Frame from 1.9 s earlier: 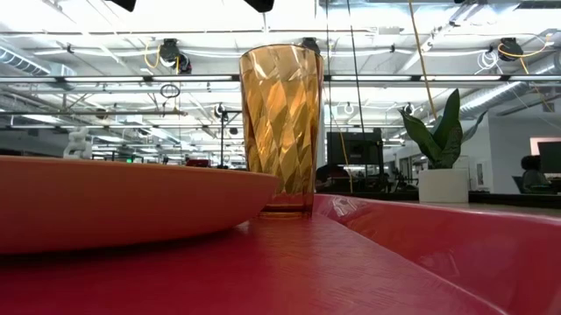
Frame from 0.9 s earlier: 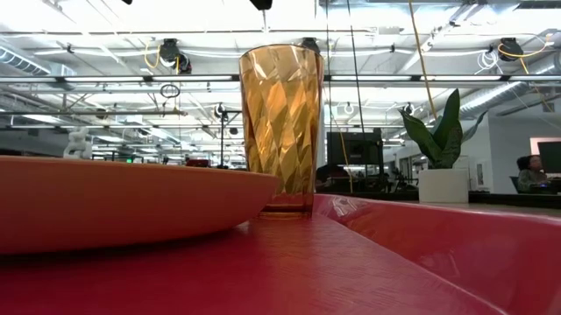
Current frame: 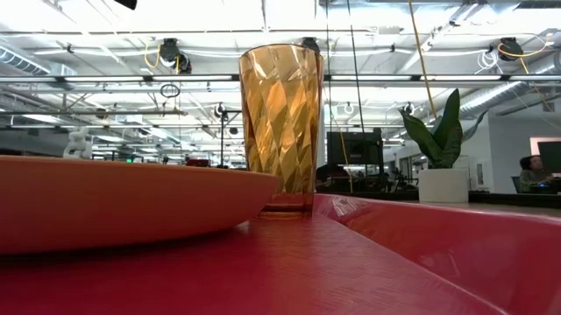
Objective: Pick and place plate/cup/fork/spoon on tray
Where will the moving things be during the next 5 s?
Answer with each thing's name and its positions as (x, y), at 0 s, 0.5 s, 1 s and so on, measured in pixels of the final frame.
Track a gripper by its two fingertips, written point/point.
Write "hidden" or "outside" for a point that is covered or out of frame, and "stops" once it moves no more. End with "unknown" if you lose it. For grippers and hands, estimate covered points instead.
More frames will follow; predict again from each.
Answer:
fork with pink handle: hidden hidden (176, 3) (135, 4) (84, 25) hidden hidden (13, 70) (10, 111) (10, 143) hidden
robot's left gripper: outside outside outside outside (93, 13)/outside (3, 10)/outside outside outside outside outside outside

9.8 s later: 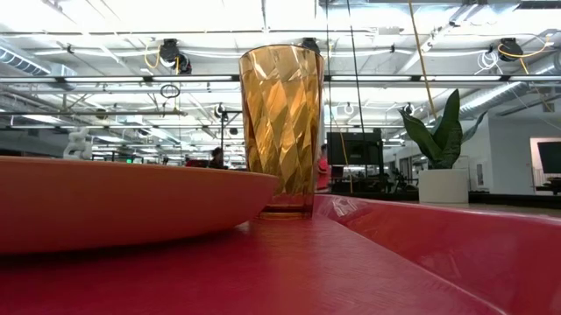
robot's left gripper: outside (20, 84)/(19, 83) (111, 91)/(111, 90) (147, 99)/(153, 98) (180, 87)/(189, 89) (198, 87)/(208, 88) (234, 135)/(243, 134) (221, 148)/(230, 148) (231, 142)/(240, 140) stops
robot's right gripper: outside outside (289, 35)/(294, 36) (300, 82)/(304, 83) (313, 109)/(317, 109) (300, 131)/(306, 136) (284, 168)/(292, 175) (281, 170)/(289, 178) (269, 186)/(279, 195) stops

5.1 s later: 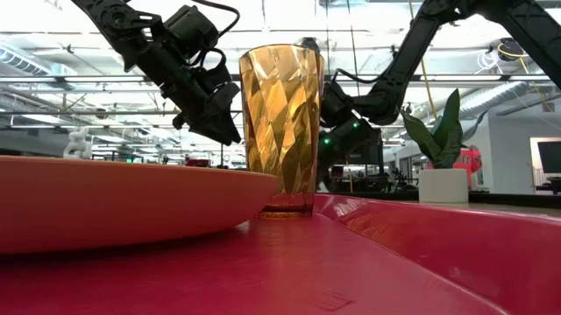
robot's left gripper: (232, 141)/(241, 139) (237, 137)/(246, 134) (242, 132)/(251, 128) (248, 126)/(257, 121) (257, 125)/(268, 120) (276, 160)/(288, 159) (261, 179)/(274, 178) (260, 190)/(275, 189) (261, 198)/(275, 198) (260, 199)/(267, 200) (258, 198)/(262, 199)
robot's right gripper: (271, 185)/(281, 192) (270, 187)/(280, 195) (271, 190)/(279, 195) (284, 177)/(288, 180) (318, 148)/(320, 149) (346, 145)/(348, 146) (340, 133)/(342, 135) (335, 125)/(337, 128) stops

